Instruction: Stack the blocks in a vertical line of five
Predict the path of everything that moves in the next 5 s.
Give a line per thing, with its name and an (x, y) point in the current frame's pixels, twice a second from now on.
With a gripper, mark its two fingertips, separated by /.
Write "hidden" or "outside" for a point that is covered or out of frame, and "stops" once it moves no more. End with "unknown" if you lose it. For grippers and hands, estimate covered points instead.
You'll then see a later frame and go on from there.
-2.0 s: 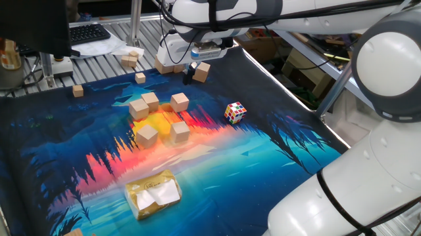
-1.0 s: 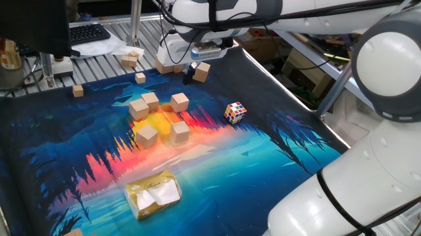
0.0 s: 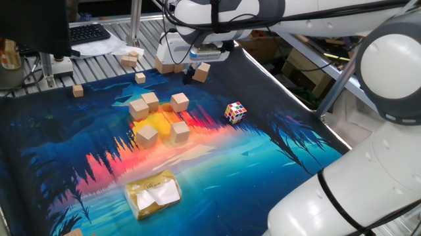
gripper: (186, 83)/(186, 83) (186, 84)/(186, 84) (186, 84)/(186, 84) (185, 82)/(185, 82) (184, 79)/(184, 79) (180, 76)/(180, 76) (177, 78)/(177, 78) stops

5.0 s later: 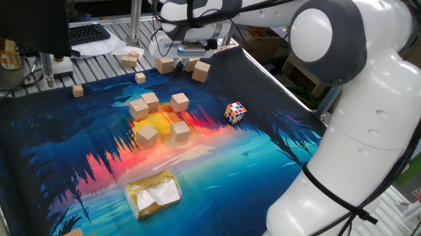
gripper: (176, 77)/(176, 77) (176, 77)/(176, 77) (176, 78)/(176, 78) (177, 78)/(177, 78) (178, 78)/(178, 78) (177, 79)/(177, 79) (177, 79)/(177, 79) (177, 79)/(177, 79) (187, 78)/(166, 82) (185, 85)/(166, 91) (186, 88)/(167, 94)

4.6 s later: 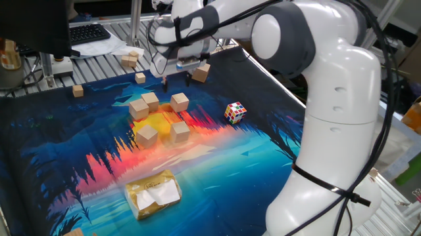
gripper: (185, 87)/(166, 92) (186, 89)/(167, 95) (188, 91)/(170, 97) (189, 93)/(171, 99) (189, 97)/(172, 104) (189, 100)/(171, 106) (189, 100)/(171, 106) (189, 101)/(171, 106) (189, 101)/(171, 106) (189, 101)/(171, 106) (185, 102)/(175, 105)

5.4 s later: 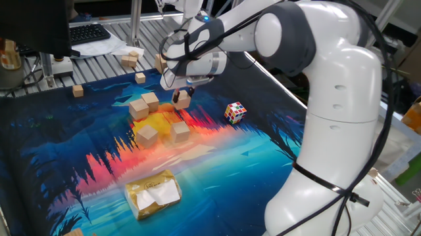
wooden block: (182, 100) (180, 99) (178, 101) (177, 106) (176, 109) (176, 110) (176, 110) (176, 110) (177, 111) (180, 115) (184, 116)
gripper: (186, 100)/(176, 103) (187, 98)/(176, 100) (185, 100)/(173, 102) (183, 106)/(170, 108) (183, 108)/(170, 110) (183, 110)/(171, 112) (183, 110)/(171, 112) (183, 110)/(171, 112) (183, 110)/(171, 112) (185, 114)/(173, 117) (190, 116)/(178, 119)

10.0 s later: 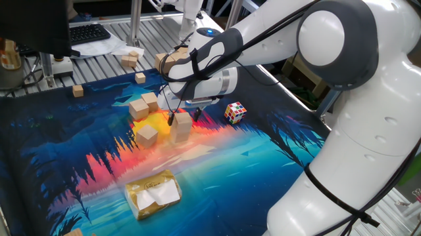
gripper: (193, 121)/(171, 124) (192, 116)/(170, 119) (189, 107)/(165, 107) (189, 105)/(165, 103) (187, 105)/(164, 98) (184, 104)/(162, 94) (178, 103)/(159, 90) (169, 101)/(153, 86) (168, 99)/(151, 85) stops

